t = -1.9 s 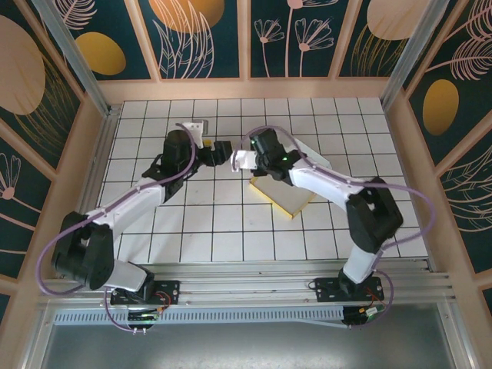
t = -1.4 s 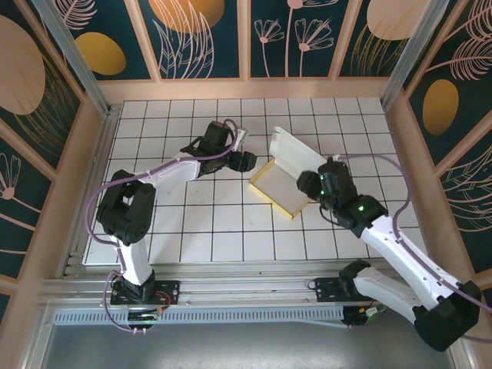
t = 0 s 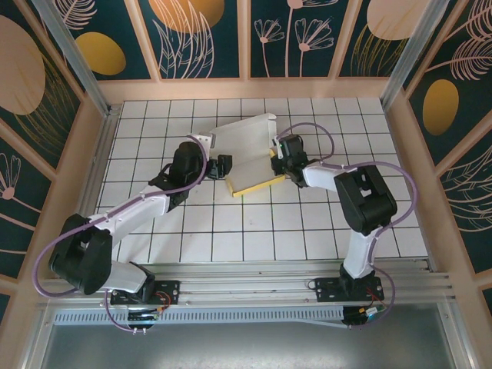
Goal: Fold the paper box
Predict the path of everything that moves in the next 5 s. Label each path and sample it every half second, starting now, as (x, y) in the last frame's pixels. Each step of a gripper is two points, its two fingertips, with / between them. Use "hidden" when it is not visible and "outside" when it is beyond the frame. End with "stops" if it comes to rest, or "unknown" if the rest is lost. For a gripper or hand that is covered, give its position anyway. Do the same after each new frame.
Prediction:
yellow and white paper box: (249, 155) (250, 159) (250, 159) (250, 158) (250, 157) (248, 156) (247, 155) (246, 157) (247, 166) (250, 160) (252, 157)
robot's left gripper: (209, 153)/(228, 156) (194, 152)/(213, 152) (199, 150)/(214, 152) (208, 154)/(221, 157) (211, 152)/(220, 154) (214, 151)/(218, 152) (217, 150)/(217, 151) (217, 153)/(218, 153) (218, 158)/(219, 159) stops
robot's right gripper: (277, 160)/(280, 159) (276, 168)/(282, 167) (286, 161)/(296, 163) (284, 147)/(297, 141) (279, 139)/(286, 133) (273, 142)/(276, 140) (273, 144)/(274, 144) (272, 148)/(273, 148) (270, 158)/(276, 155) (280, 152)/(306, 142) (257, 138)/(262, 113)

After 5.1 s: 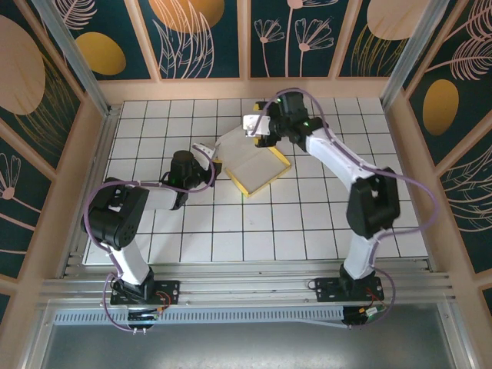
yellow and white paper box: (252, 157) (252, 156) (248, 158) (244, 156) (242, 150) (246, 154) (248, 157) (250, 156) (252, 157) stops
robot's left gripper: (221, 162)/(221, 162) (222, 158)/(222, 158) (212, 148)/(223, 153) (183, 137)/(191, 135) (192, 143)/(200, 140) (199, 143)/(205, 140) (209, 145)/(211, 144) (219, 149)/(220, 148) (223, 151)/(224, 150) (226, 153)/(227, 152) (228, 152)/(229, 151)
robot's right gripper: (255, 137)/(255, 112) (251, 129)/(247, 117) (252, 132)/(252, 131) (253, 138)/(253, 138) (247, 124)/(247, 124) (252, 131)/(252, 131) (253, 134)/(253, 133) stops

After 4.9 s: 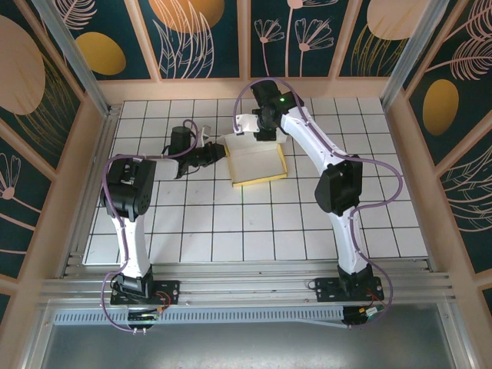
yellow and white paper box: (255, 158) (257, 156) (253, 159) (252, 159) (253, 159) (252, 156) (249, 149) (250, 151) stops
robot's left gripper: (227, 153)/(228, 152) (229, 152)/(230, 151) (232, 161)/(234, 160) (214, 156)/(215, 156) (216, 139)/(217, 139) (220, 149)/(221, 149) (221, 138)/(222, 138) (222, 142)/(223, 142) (221, 144)/(222, 144) (207, 153)/(213, 152) (203, 145)/(209, 144)
robot's right gripper: (257, 133)/(257, 132) (258, 132)/(258, 132) (257, 138)/(257, 138) (257, 136)/(257, 136) (257, 133)/(257, 132) (256, 134)/(256, 133) (254, 126)/(254, 126) (255, 132)/(255, 131) (256, 138)/(255, 137) (255, 138)/(255, 136) (253, 145)/(251, 130)

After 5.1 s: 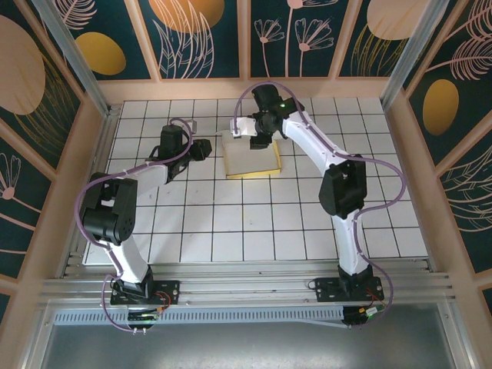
yellow and white paper box: (251, 153) (250, 147) (250, 144) (250, 144) (249, 144) (248, 145) (248, 142) (243, 144) (239, 148) (239, 152) (237, 155)
robot's left gripper: (203, 145)/(209, 144) (201, 130)/(208, 129) (200, 127)/(209, 126) (203, 137)/(217, 138) (206, 136)/(221, 136) (213, 138)/(222, 138) (216, 137)/(221, 137) (217, 140)/(220, 140) (217, 150)/(219, 150) (221, 155)/(224, 155) (222, 156)/(224, 155)
robot's right gripper: (252, 144)/(250, 129) (253, 137)/(252, 125) (263, 123)/(271, 108) (289, 124)/(301, 117) (276, 126)/(283, 119) (274, 132)/(279, 128) (275, 134)/(276, 133) (271, 138)/(272, 138) (270, 141)/(270, 141) (269, 144)/(269, 144) (266, 150)/(266, 150)

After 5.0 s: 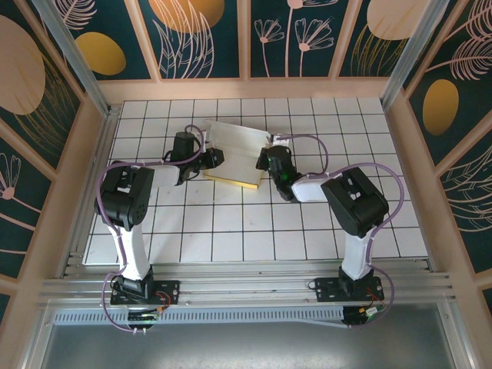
yellow and white paper box: (237, 155) (235, 158) (238, 145) (248, 145) (254, 146) (251, 148) (249, 148) (247, 146) (247, 142) (249, 144) (255, 151)
robot's left gripper: (222, 156)/(224, 155) (221, 160)/(223, 159) (211, 159)/(221, 158) (186, 140)/(199, 137) (207, 138)/(217, 136) (211, 143)/(221, 143) (214, 125)/(225, 133) (219, 129)/(221, 131) (220, 130)/(220, 130) (220, 130)/(220, 130) (227, 140)/(227, 140)
robot's right gripper: (266, 150)/(266, 150) (265, 155)/(265, 155) (268, 157)/(268, 157) (272, 159)/(272, 159) (287, 150)/(287, 150) (283, 143)/(283, 143) (278, 141)/(278, 141) (277, 141)/(278, 141) (276, 137)/(277, 137) (276, 133)/(276, 133) (279, 140)/(279, 140)

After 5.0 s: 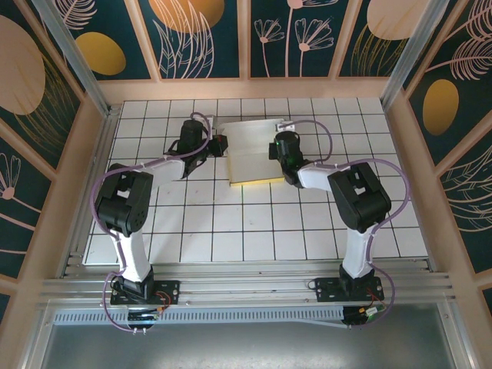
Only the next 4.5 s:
yellow and white paper box: (255, 151) (258, 160) (260, 169) (264, 180) (266, 188) (268, 189) (269, 191) (270, 194) stops
robot's left gripper: (227, 140)/(227, 140) (229, 147)/(229, 147) (231, 155)/(231, 155) (235, 166)/(235, 166) (237, 172)/(237, 172) (238, 174)/(238, 174) (240, 176)/(240, 176) (241, 178)/(241, 178) stops
robot's right gripper: (279, 140)/(279, 140) (281, 148)/(281, 148) (283, 157)/(285, 157) (284, 167)/(290, 167) (277, 184)/(299, 181) (280, 191)/(302, 186) (318, 164)/(327, 173) (313, 174)/(314, 175) (300, 183)/(300, 183) (299, 189)/(300, 190)

